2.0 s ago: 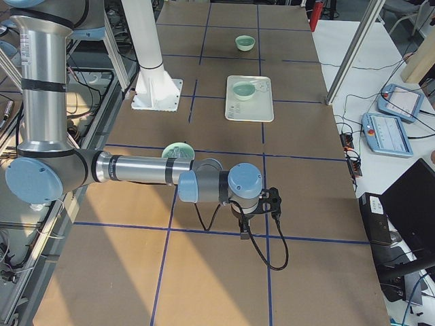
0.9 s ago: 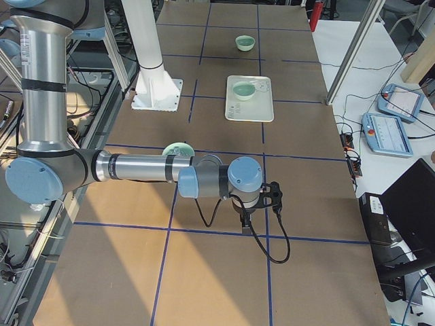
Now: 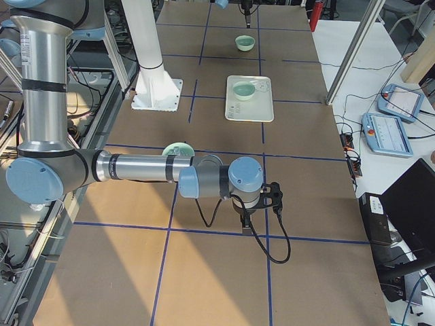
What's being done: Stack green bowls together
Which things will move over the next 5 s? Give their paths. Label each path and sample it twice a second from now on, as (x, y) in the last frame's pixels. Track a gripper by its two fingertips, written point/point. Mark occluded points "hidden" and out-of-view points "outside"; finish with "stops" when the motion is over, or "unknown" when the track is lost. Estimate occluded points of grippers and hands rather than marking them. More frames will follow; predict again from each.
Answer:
green bowl: (245, 43) (245, 43) (244, 42) (244, 41) (243, 40) (250, 36) (255, 34) (258, 33) (261, 33) (254, 48) (249, 63)
robot's left gripper: (247, 24)/(247, 29) (243, 34)/(244, 39) (242, 37)/(243, 41) (242, 41)/(243, 42) (241, 39)/(241, 40) (245, 34)/(246, 34) (252, 30)/(253, 30) (254, 29)/(255, 29) (255, 30)/(256, 30) (249, 45)/(249, 45) (239, 65)/(240, 65)
robot's right gripper: (244, 203)/(246, 228) (245, 203)/(247, 228) (246, 201)/(248, 226) (246, 200)/(248, 224) (249, 193)/(249, 217) (254, 180)/(253, 201) (250, 179)/(250, 198) (243, 183)/(244, 202) (241, 189)/(242, 196) (242, 187)/(242, 188) (247, 178)/(247, 178)

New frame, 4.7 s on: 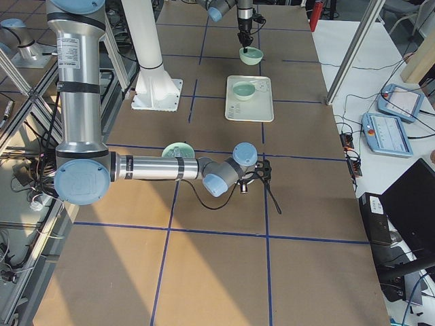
green bowl: (251, 56) (247, 67) (244, 78) (243, 84) (244, 84) (244, 85) (244, 88) hidden hidden hidden (244, 89)
green bowl: (245, 175) hidden hidden hidden hidden hidden hidden hidden hidden hidden (251, 79)
robot's left gripper: (244, 53)/(245, 53) (239, 69)/(239, 70) (236, 77)/(236, 77) (236, 80)/(236, 81) (237, 80)/(237, 80) (239, 79)/(239, 79) (239, 79)/(241, 80) (239, 72)/(247, 77) (246, 57)/(251, 63) (253, 44)/(257, 51) (258, 31)/(260, 38)
robot's right gripper: (243, 184)/(243, 185) (250, 173)/(250, 174) (254, 166)/(254, 167) (255, 164)/(255, 165) (255, 164)/(255, 165) (255, 164)/(255, 164) (255, 163)/(255, 164) (260, 156)/(259, 157) (263, 130)/(263, 131) (262, 104)/(262, 105) (252, 91)/(252, 92)

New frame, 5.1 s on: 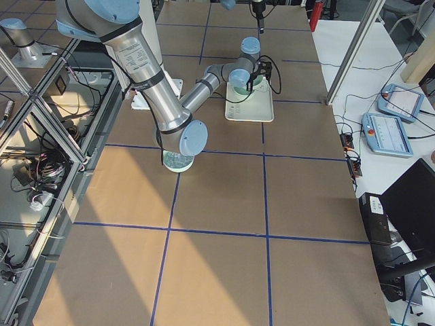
green bowl: (251, 79) (245, 81) (245, 85) stops
robot's left gripper: (259, 28)/(261, 35) (263, 13)/(263, 20) (265, 7)/(265, 13) (265, 5)/(265, 11) (264, 1)/(262, 8) outside/(256, 5) outside outside stops
robot's right gripper: (250, 90)/(250, 90) (243, 89)/(243, 89) (244, 90)/(244, 91) (246, 84)/(245, 94) (255, 87)/(254, 101) (258, 112)/(260, 128) (253, 154)/(259, 173) (249, 195)/(255, 217) (247, 212)/(252, 237) (245, 217)/(248, 242) (246, 217)/(248, 242)

